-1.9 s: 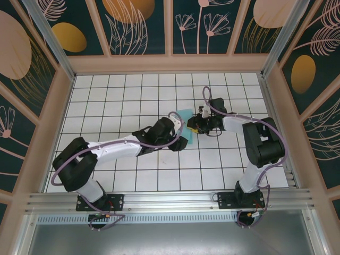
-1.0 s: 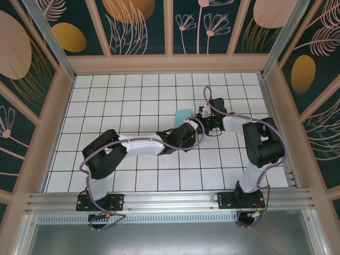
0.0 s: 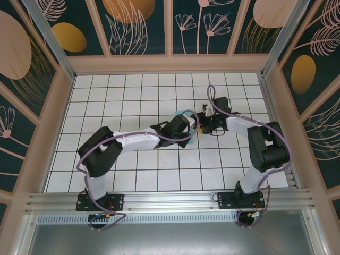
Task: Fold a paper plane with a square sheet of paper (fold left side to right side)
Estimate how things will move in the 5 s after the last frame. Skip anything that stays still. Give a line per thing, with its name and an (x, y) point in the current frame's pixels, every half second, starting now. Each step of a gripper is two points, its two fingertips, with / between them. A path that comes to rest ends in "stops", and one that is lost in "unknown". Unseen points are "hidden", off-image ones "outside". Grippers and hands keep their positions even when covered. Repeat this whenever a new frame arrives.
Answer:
robot's left gripper: (187, 136)/(187, 136) (184, 134)/(184, 134) (180, 133)/(180, 133) (178, 131)/(178, 131) (176, 129)/(177, 129) stops
robot's right gripper: (188, 123)/(194, 128) (194, 136)/(196, 136) (190, 141)/(191, 142) (190, 141)/(192, 142) (190, 141)/(192, 142) (190, 141)/(192, 142) (190, 141)/(191, 142) (190, 141)/(191, 142) (190, 141)/(191, 142) (191, 133)/(192, 134) (183, 125)/(184, 125)

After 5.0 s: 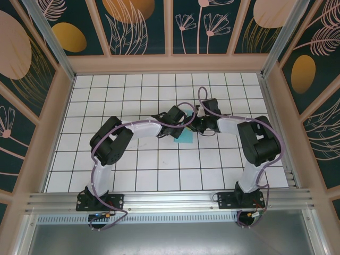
robot's left gripper: (176, 129)/(176, 129) (176, 128)/(176, 128) (176, 128)/(176, 128) (176, 128)/(176, 128) (172, 119)/(178, 122) (179, 134)/(185, 137) (178, 137)/(184, 139) (177, 138)/(182, 140) (177, 138)/(180, 140) stops
robot's right gripper: (183, 125)/(184, 125) (184, 127)/(185, 128) (185, 128)/(186, 129) (185, 128)/(186, 129) (185, 128)/(186, 129) (185, 128)/(186, 129) (185, 128)/(186, 129) (185, 128)/(186, 129) (185, 127)/(185, 127) (179, 132)/(179, 132) (180, 133)/(180, 133)

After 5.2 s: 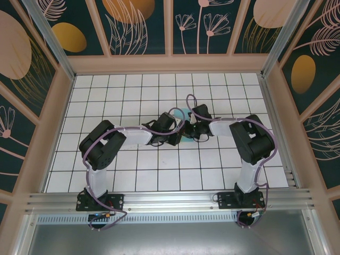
light blue paper sheet: (183, 125) (183, 125) (183, 125) (183, 126) (183, 126) (183, 125) (183, 126) (181, 126) (182, 113) (183, 100) (175, 92)
robot's left gripper: (178, 138)/(179, 139) (178, 138)/(179, 139) (177, 139)/(179, 140) (174, 144)/(176, 144) (166, 146)/(170, 148) (170, 126)/(178, 128) (178, 127)/(179, 127) (174, 128)/(175, 128) (171, 128)/(173, 128) (149, 111)/(162, 108) (161, 105)/(166, 102)
robot's right gripper: (180, 133)/(180, 133) (188, 128)/(188, 128) (191, 126)/(191, 126) (190, 127)/(190, 127) (189, 123)/(193, 125) (198, 113)/(208, 118) (197, 123)/(205, 127) (184, 126)/(190, 129) (182, 126)/(183, 127) (189, 106)/(189, 106) (180, 95)/(180, 95)

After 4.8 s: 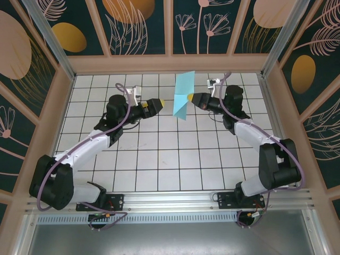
light blue paper sheet: (183, 95) (173, 92) (172, 94) (165, 100) (158, 113) (164, 124) (166, 128) (166, 129) (166, 129) (163, 130) (163, 130)
robot's left gripper: (154, 105)/(163, 102) (164, 106)/(167, 103) (167, 106)/(167, 106) (166, 105)/(166, 105) (153, 121)/(153, 121) (163, 130)/(164, 131) (173, 129)/(184, 133) (140, 115)/(152, 111) (137, 115)/(149, 110) (135, 119)/(148, 114) (137, 127)/(148, 122)
robot's right gripper: (188, 97)/(188, 97) (178, 96)/(178, 96) (177, 96)/(178, 96) (197, 96)/(204, 99) (222, 112)/(231, 117) (222, 117)/(231, 121) (218, 117)/(226, 121) (185, 118)/(197, 123) (171, 115)/(186, 120) (160, 112)/(176, 115) (167, 112)/(180, 113)

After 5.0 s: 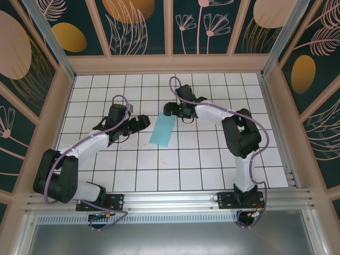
robot's left gripper: (137, 127)/(148, 121) (139, 130)/(150, 124) (145, 131)/(155, 126) (152, 129)/(159, 125) (156, 128)/(157, 127) (155, 130)/(156, 130) (157, 130)/(157, 129) (157, 130)/(157, 130) (157, 130)/(157, 130) (151, 129)/(156, 125) (158, 113)/(162, 111)
robot's right gripper: (167, 112)/(180, 113) (164, 116)/(174, 118) (164, 117)/(174, 119) (165, 117)/(174, 119) (164, 117)/(173, 119) (170, 117)/(183, 116) (157, 150)/(168, 139) (154, 147)/(161, 136) (157, 139)/(158, 138) (160, 140)/(160, 140) (160, 140)/(160, 140)

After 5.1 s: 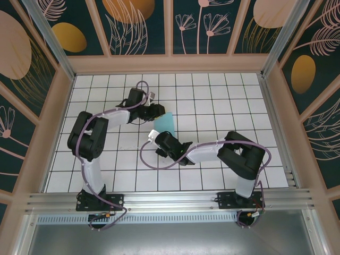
robot's left gripper: (162, 114)/(166, 112) (164, 122)/(168, 120) (164, 122)/(167, 120) (165, 122)/(167, 121) (165, 122)/(167, 121) (165, 122)/(167, 121) (165, 122)/(168, 120) (163, 113)/(167, 112) (159, 122)/(162, 120) (164, 126)/(167, 125) (165, 127)/(168, 126)
robot's right gripper: (160, 140)/(160, 140) (160, 141)/(160, 141) (165, 133)/(166, 133) (168, 131)/(168, 131) (171, 132)/(171, 132) stops

